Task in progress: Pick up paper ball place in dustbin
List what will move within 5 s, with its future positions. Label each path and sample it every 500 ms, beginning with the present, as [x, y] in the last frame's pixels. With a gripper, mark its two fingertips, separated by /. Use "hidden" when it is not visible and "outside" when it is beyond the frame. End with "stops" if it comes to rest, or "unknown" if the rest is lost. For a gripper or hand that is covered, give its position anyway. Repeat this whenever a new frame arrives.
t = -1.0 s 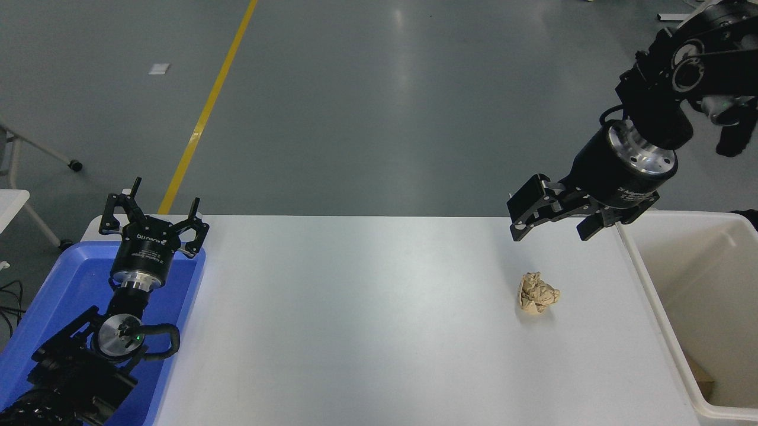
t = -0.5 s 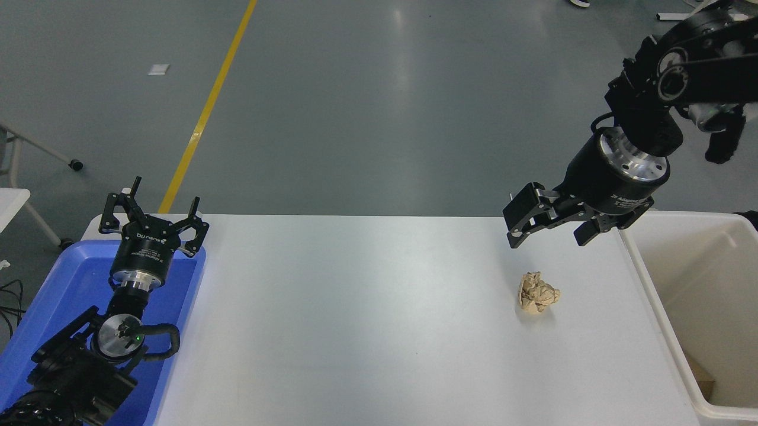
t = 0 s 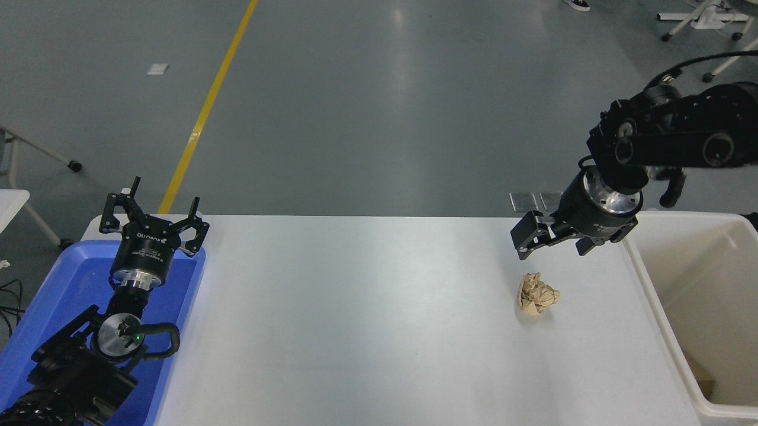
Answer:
crumpled brown paper ball: [538, 293] [538, 293] [537, 293] [537, 280] [566, 234] [605, 197] [644, 186] hidden hidden [740, 312] [698, 320]
robot's right gripper: [526, 253]/[580, 250] [520, 268]/[566, 265] [511, 288]/[555, 287] [530, 286]/[530, 286] [568, 237]/[568, 237] [603, 191]/[603, 191] [671, 178]/[671, 178] outside outside [740, 312]/[740, 312] [702, 293]/[757, 312]

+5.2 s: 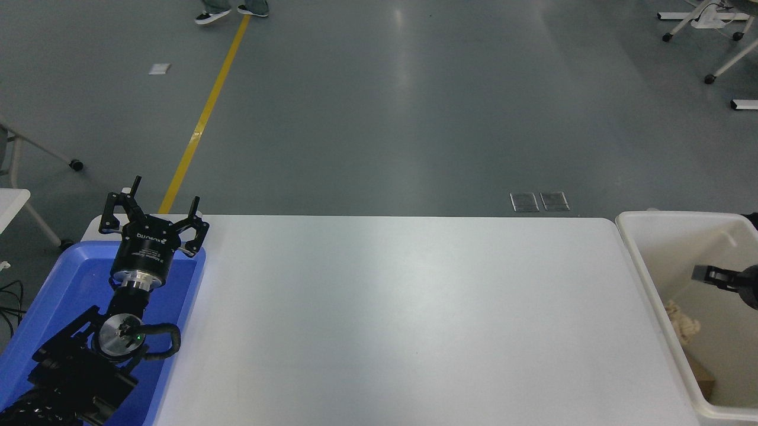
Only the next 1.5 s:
robot's right gripper: [705, 274]/outside [669, 221]/[725, 230] [544, 209]/[599, 212] [481, 233]/[541, 233]

